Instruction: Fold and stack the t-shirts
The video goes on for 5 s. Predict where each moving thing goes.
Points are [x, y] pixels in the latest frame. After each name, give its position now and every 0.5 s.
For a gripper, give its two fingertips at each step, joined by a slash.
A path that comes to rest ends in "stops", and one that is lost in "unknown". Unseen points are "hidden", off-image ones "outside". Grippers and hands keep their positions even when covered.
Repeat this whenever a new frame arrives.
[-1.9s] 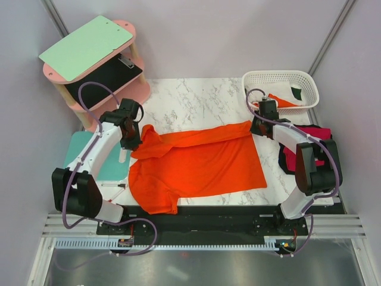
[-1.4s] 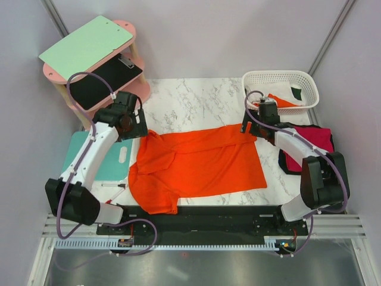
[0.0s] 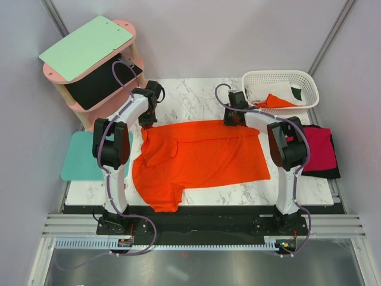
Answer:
robot's left gripper: [145, 128]/[145, 128] [133, 127]/[133, 127] [121, 136]/[138, 134] [134, 138]/[150, 135] [150, 158]/[161, 157] [160, 168]/[163, 167] [158, 178]/[167, 177] [157, 180]/[168, 179] [163, 183]/[174, 184] [171, 202]/[182, 206] [171, 204]/[176, 205]
robot's right gripper: [226, 124]/[226, 124] [230, 123]/[230, 123] [231, 123]/[231, 123] [231, 128]/[231, 128] [234, 141]/[234, 141] [249, 149]/[249, 149] [268, 168]/[269, 169] [263, 169]/[273, 178] [263, 173]/[263, 173] [260, 171]/[260, 171] [257, 168]/[257, 168]

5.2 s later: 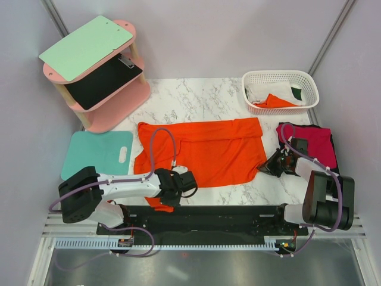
orange t-shirt: [196, 158] [196, 154] [198, 146] [200, 143] [201, 142] [201, 141] [201, 141] [201, 141] [202, 139] [206, 144] [208, 149]
robot's left gripper: [172, 204]/[172, 204] [165, 189]/[165, 189] [160, 159]/[160, 159] [161, 141]/[161, 141] [163, 129]/[163, 129] [146, 125]/[162, 130] [157, 152]/[157, 152] [164, 155]/[164, 155] [163, 151]/[163, 151] [164, 136]/[164, 136] [172, 117]/[172, 117]
robot's right gripper: [257, 168]/[257, 168] [259, 162]/[259, 162] [261, 145]/[261, 145] [258, 139]/[258, 139] [253, 126]/[263, 138] [241, 126]/[255, 134] [229, 117]/[229, 117] [233, 118]/[233, 118] [236, 124]/[236, 124] [234, 138]/[234, 138] [226, 161]/[226, 161]

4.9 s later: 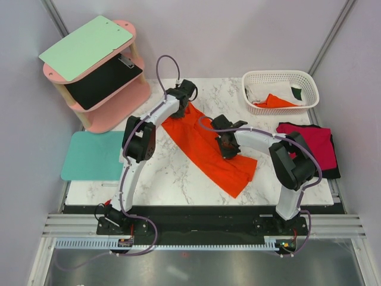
orange t-shirt: [210, 149] [201, 149] [201, 149] [201, 148] [201, 147] [197, 147] [190, 153] [188, 155] [188, 155] [190, 149] [194, 144]
robot's left gripper: [172, 118]/[172, 118] [169, 120]/[169, 120] [180, 147]/[180, 147] [207, 169]/[207, 169] [201, 173]/[201, 173] [189, 173]/[189, 173] [176, 179]/[176, 179] [171, 157]/[171, 157] [159, 150]/[159, 150] [161, 150]/[161, 150] [165, 148]/[165, 148]
robot's right gripper: [228, 159]/[228, 159] [210, 150]/[210, 150] [195, 104]/[195, 104] [195, 111]/[195, 111] [205, 107]/[205, 107] [225, 102]/[225, 102] [218, 105]/[218, 105] [198, 94]/[198, 94] [197, 109]/[197, 109] [203, 104]/[203, 104] [208, 99]/[211, 99]

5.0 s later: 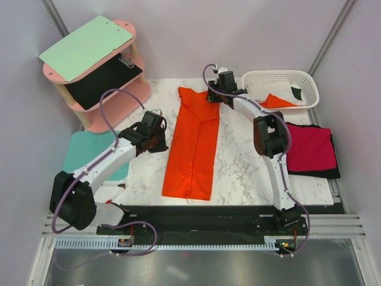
orange t-shirt: [195, 143] [195, 143] [195, 143] [195, 143] [198, 143] [198, 143] [198, 142] [199, 134] [199, 128] [198, 125] [198, 125]
robot's left gripper: [165, 148]/[165, 148] [158, 163]/[174, 161] [155, 183]/[171, 180] [163, 189]/[173, 187] [176, 192]/[185, 191] [175, 193]/[180, 192] [176, 192]/[176, 192] [185, 169]/[185, 169] [184, 143]/[184, 143] [183, 129]/[191, 128] [169, 126]/[187, 124]
robot's right gripper: [207, 98]/[213, 98] [212, 108]/[228, 108] [217, 167]/[231, 170] [215, 187]/[226, 191] [214, 191]/[223, 196] [210, 197]/[215, 200] [215, 191]/[215, 191] [212, 168]/[212, 168] [206, 143]/[206, 143] [210, 131]/[212, 131] [203, 119]/[215, 119]

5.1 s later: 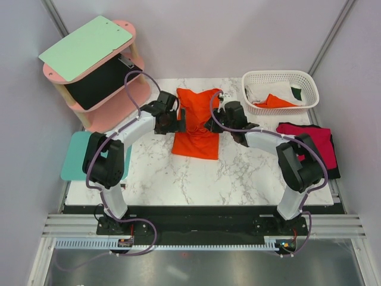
orange t-shirt: [198, 125] [198, 125] [198, 125] [198, 125] [198, 125] [198, 126] [196, 128] [194, 131] [193, 127] [192, 119] [192, 117]
robot's left gripper: [167, 133]/[185, 131] [163, 142]/[181, 141] [163, 142]/[181, 141] [161, 147]/[179, 146] [163, 148]/[180, 147] [167, 147]/[180, 146] [176, 148]/[176, 148] [175, 153]/[175, 153] [174, 158]/[174, 158] [178, 128]/[178, 128] [178, 108]/[178, 108]
robot's right gripper: [204, 126]/[204, 126] [193, 146]/[193, 146] [187, 130]/[187, 130] [195, 119]/[195, 119] [216, 120]/[218, 120] [216, 150]/[221, 152] [212, 158]/[214, 159] [212, 161]/[212, 161] [213, 161]/[213, 161] [207, 123]/[207, 123] [205, 105]/[205, 105]

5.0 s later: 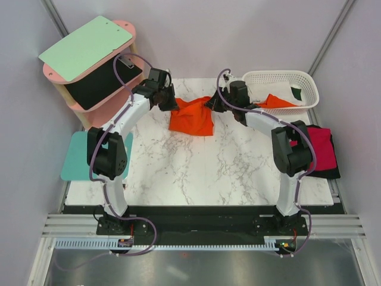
orange t-shirt: [192, 117] [192, 110] [192, 105] [192, 106] [192, 106] [193, 110] [193, 121] [193, 139] stops
robot's left gripper: [178, 108]/[178, 108] [177, 96]/[177, 96] [167, 94]/[182, 89] [171, 112]/[187, 108] [169, 118]/[184, 114] [177, 119]/[177, 119] [176, 136]/[176, 136] [169, 154]/[181, 150] [158, 150]/[174, 145] [159, 144]/[175, 140] [162, 145]/[178, 141]
robot's right gripper: [205, 105]/[205, 105] [208, 92]/[208, 92] [203, 84]/[216, 87] [207, 93]/[220, 96] [205, 107]/[215, 110] [207, 116]/[207, 116] [209, 130]/[209, 131] [209, 145]/[218, 147] [222, 127]/[240, 127] [266, 145]/[281, 141] [285, 152]/[295, 148]

